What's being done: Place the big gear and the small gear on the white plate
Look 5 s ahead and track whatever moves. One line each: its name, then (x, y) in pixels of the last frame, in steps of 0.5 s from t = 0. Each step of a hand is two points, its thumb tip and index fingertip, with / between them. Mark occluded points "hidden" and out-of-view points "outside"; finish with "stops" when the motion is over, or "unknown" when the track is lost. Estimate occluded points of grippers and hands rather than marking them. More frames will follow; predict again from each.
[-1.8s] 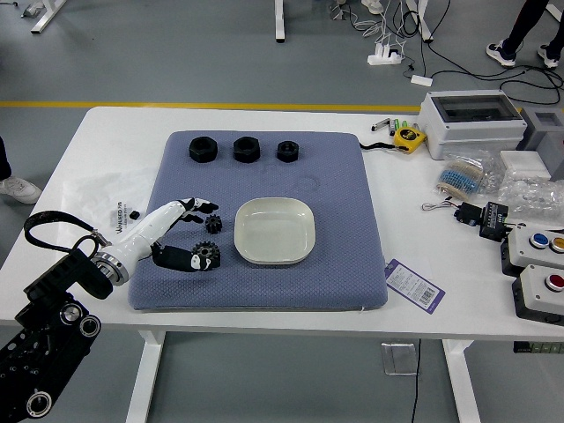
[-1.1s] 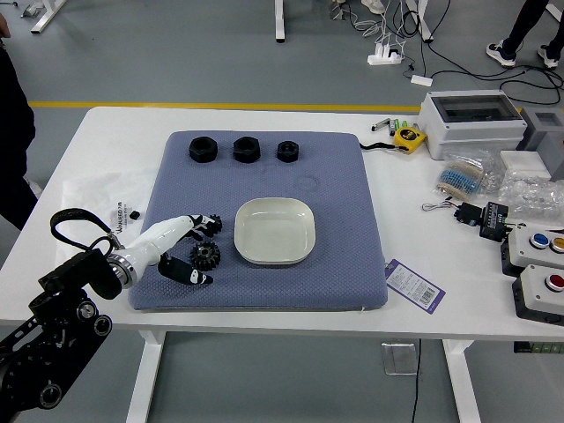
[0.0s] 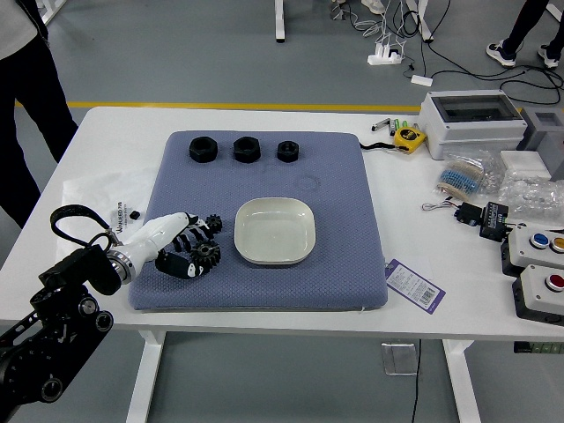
big black gear: (205, 254) (209, 227) (259, 217) (266, 224) (272, 231) stops
white and black robot hand: (204, 270)/(212, 236) (207, 244)/(215, 211) (256, 234)/(266, 200) (263, 241)/(274, 209) (270, 247)/(281, 213) (273, 244)/(281, 197) (252, 220)/(259, 173) (226, 228)/(238, 193) (212, 235)/(228, 206) (210, 238)/(225, 210) (211, 240)/(225, 213)

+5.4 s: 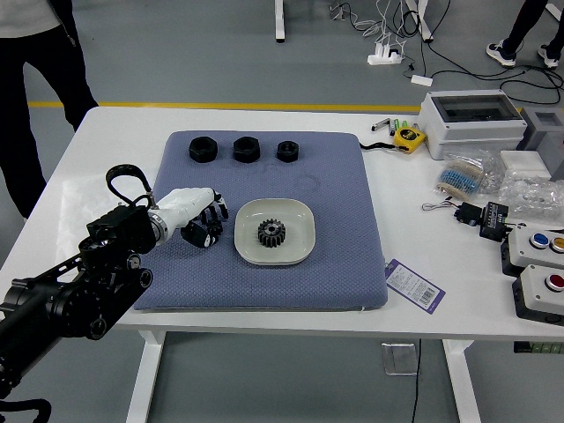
small black gear: (214, 227) (213, 224) (216, 213) (250, 210) (277, 219) (276, 225) stops
white and black robot hand: (212, 241)/(227, 217) (211, 238)/(223, 215) (214, 226)/(227, 203) (247, 225)/(263, 201) (273, 235)/(290, 211) (271, 240)/(289, 217) (268, 242)/(286, 222) stops

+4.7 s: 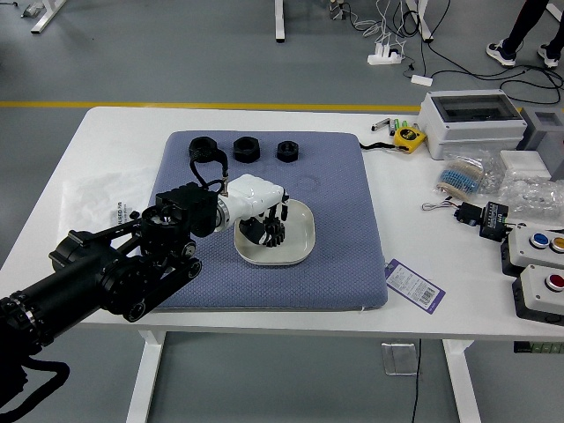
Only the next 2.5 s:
white and black robot hand: (266, 239)/(284, 219) (264, 239)/(282, 220) (268, 238)/(285, 216) (265, 240)/(285, 214) (261, 232)/(280, 205) (259, 211)/(266, 178)

